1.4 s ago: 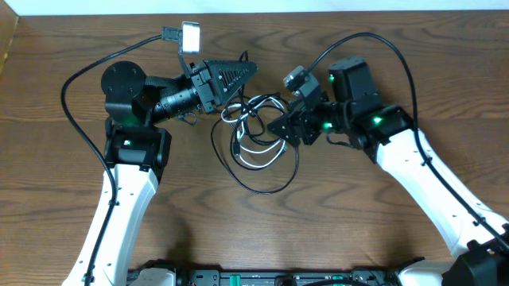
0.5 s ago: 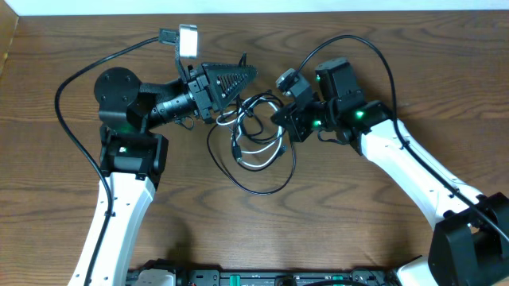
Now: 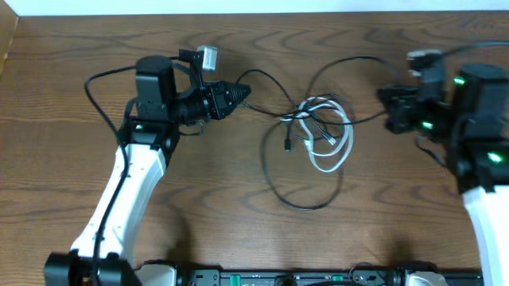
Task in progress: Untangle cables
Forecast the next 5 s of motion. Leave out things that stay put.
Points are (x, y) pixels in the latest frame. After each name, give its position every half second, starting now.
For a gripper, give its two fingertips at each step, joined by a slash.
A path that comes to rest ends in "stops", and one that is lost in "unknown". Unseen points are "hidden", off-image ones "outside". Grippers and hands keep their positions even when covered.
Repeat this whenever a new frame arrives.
white cable: (324, 129) (276, 122) (227, 115) (237, 117) (276, 126) (267, 127) (268, 126) (268, 126) (264, 124) (268, 125) (294, 121)
black cable 1: (296, 140) (263, 140) (230, 140) (237, 140) (265, 143) (261, 141) (261, 140) (261, 140) (259, 139) (257, 140) (266, 135)
black cable 2: (338, 103) (304, 113) (270, 122) (273, 130) (304, 144) (294, 151) (294, 150) (294, 150) (292, 149) (292, 150) (301, 156)
robot's left gripper: (248, 88)/(249, 88) (168, 84)/(169, 83) (146, 85)/(146, 85) (225, 84)/(225, 84) (286, 82)/(287, 83) (272, 66)/(273, 66) (271, 63)/(272, 64) (271, 61)/(271, 62) (270, 59)/(270, 59) (255, 55)/(256, 55) (223, 61)/(224, 61)
robot's right gripper: (384, 92)/(384, 92) (468, 111)/(468, 111) (450, 112)/(476, 125) (396, 108)/(424, 111) (339, 114)/(360, 111) (303, 127)/(319, 122) (286, 130)/(301, 126) (283, 139)/(295, 137) (276, 142)/(282, 141) (279, 141)/(279, 141) (362, 99)/(362, 99)

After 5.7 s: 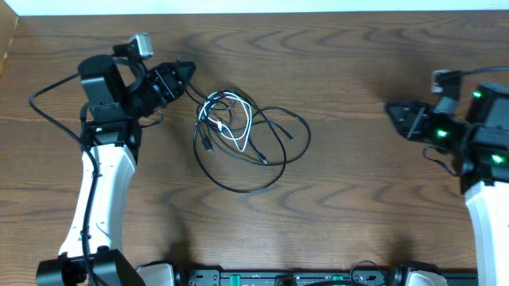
white cable: (227, 118) (239, 115) (247, 114) (247, 113) (248, 112) (249, 114) (248, 114) (248, 114) (251, 116) (282, 125) (282, 128)
black cable 1: (234, 135) (240, 134) (244, 133) (244, 133) (245, 134) (246, 135) (246, 135) (246, 135) (248, 138) (268, 143) (269, 145)
black cable 2: (258, 132) (266, 134) (272, 135) (272, 135) (273, 136) (274, 137) (274, 137) (274, 137) (277, 139) (300, 154) (300, 156)
robot's left gripper: (193, 65)/(193, 64) (236, 67)/(237, 67) (241, 65)/(242, 65) (242, 66)/(242, 66) (243, 67)/(243, 67) (243, 69)/(243, 69) (243, 69)/(243, 69) (243, 70)/(243, 70) (243, 75)/(244, 75) (236, 92)/(236, 92) (204, 88)/(205, 88)
robot's right gripper: (387, 106)/(393, 107) (304, 122)/(314, 119) (270, 140)/(280, 138) (259, 141)/(267, 139) (268, 132)/(268, 132) (267, 130)/(281, 128) (267, 128)/(280, 127) (266, 128)/(277, 127) (266, 125)/(266, 125) (335, 87)/(335, 87) (411, 91)/(411, 91)

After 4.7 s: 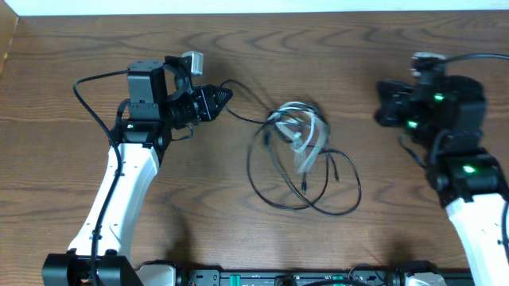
white cable: (302, 131) (269, 126) (262, 120) (263, 120) (264, 120) (264, 120) (264, 120) (267, 119) (274, 120) (267, 118) (262, 117)
black cable 1: (281, 145) (261, 145) (259, 140) (259, 140) (259, 140) (259, 140) (260, 140) (262, 142) (265, 143) stops
black cable 2: (313, 164) (291, 151) stops
robot's left gripper: (228, 91)/(229, 91) (205, 89)/(208, 88) (223, 101)/(238, 100) (237, 125)/(251, 123) (237, 106)/(250, 106) (233, 101)/(246, 102) (241, 113)/(252, 114) (248, 116)/(249, 116) (252, 93)/(253, 93) (250, 81)/(251, 81) (247, 76)/(248, 77)
robot's right gripper: (386, 84)/(386, 84) (400, 95)/(408, 97) (362, 108)/(372, 110) (342, 123)/(353, 122) (342, 130)/(354, 129) (342, 133)/(355, 132) (342, 133)/(355, 132) (341, 136)/(356, 135) (307, 143)/(319, 139) (289, 141)/(301, 138) (274, 146)/(285, 144)

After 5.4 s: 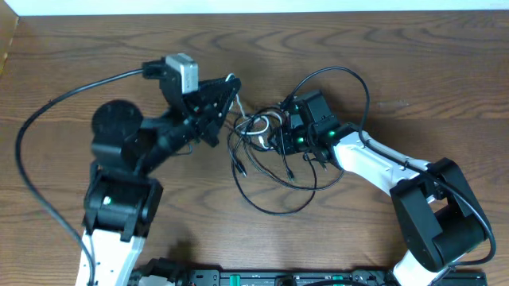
white cable: (254, 119) (258, 129) (258, 124) (254, 127) (255, 127) (258, 126) (270, 122) (282, 117) (326, 112) (364, 112) (350, 136)
black cable 1: (266, 155) (270, 159) (270, 160) (270, 160) (270, 160) (272, 160) (280, 160) (289, 159) (319, 156) (348, 153) (348, 153)
black cable 2: (289, 149) (301, 153) (305, 159) (302, 159) (302, 159) (304, 159) (310, 162) (316, 164) (338, 173) (360, 181) (360, 181)
robot's left gripper: (238, 80)/(239, 80) (226, 95)/(228, 96) (209, 89)/(210, 90) (207, 78)/(208, 78) (216, 74)/(217, 75) (217, 68)/(218, 68) (218, 67)/(219, 67) (220, 72)/(222, 73) (218, 95)/(224, 96) (240, 109)/(246, 110) (264, 122)/(269, 125)
robot's right gripper: (269, 140)/(281, 138) (294, 139)/(310, 139) (321, 135)/(337, 138) (306, 130)/(323, 128) (249, 135)/(259, 123) (225, 135)/(233, 118) (233, 123)/(233, 123) (302, 126)/(302, 126) (377, 91)/(377, 91) (375, 18)/(375, 18) outside

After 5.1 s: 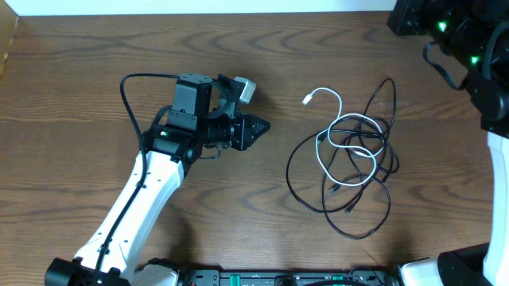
white cable: (347, 141) (346, 141) (346, 141) (346, 141) (346, 141) (343, 142) (340, 143) (336, 141) (332, 111) (356, 81) (367, 96)
black cable 1: (348, 153) (348, 153) (348, 153) (348, 153) (348, 153) (348, 153) (348, 153) (348, 153) (333, 148) (344, 128) (362, 124)
black cable 2: (360, 181) (360, 181) (360, 181) (360, 181) (360, 181) (360, 181) (360, 181) (360, 181) (352, 171) (360, 154) (373, 151)
robot's right gripper: outside (368, 56)/(390, 58) (335, 103)/(358, 98) (335, 140)/(355, 136) (340, 145)/(356, 143) (348, 152)/(361, 149) (356, 160)/(363, 158) (347, 154)/(347, 154) (342, 95)/(342, 95) (384, 34)/(384, 34) (387, 41)/(388, 41)

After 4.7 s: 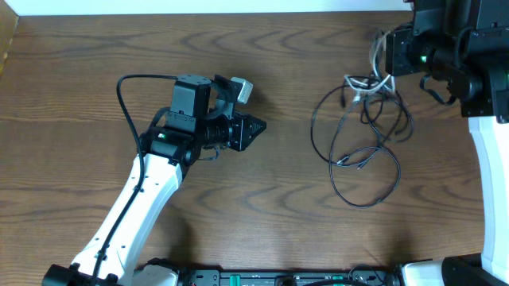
white cable: (373, 73) (363, 112) (363, 112) (363, 113) (363, 114) (363, 115) (363, 115) (361, 115) (359, 114) (358, 114) (348, 108)
black cable 1: (358, 118) (365, 129) stops
black cable 2: (368, 148) (377, 153) (377, 153) (378, 154) (380, 154) stops
robot's right gripper: (388, 39)/(390, 39) (381, 57)/(395, 56) (357, 102)/(370, 103) (344, 124)/(357, 124) (346, 121)/(358, 122) (340, 106)/(352, 107) (353, 112)/(365, 112) (353, 115)/(365, 115) (354, 115)/(355, 115) (353, 124)/(354, 124) (327, 107)/(327, 107)

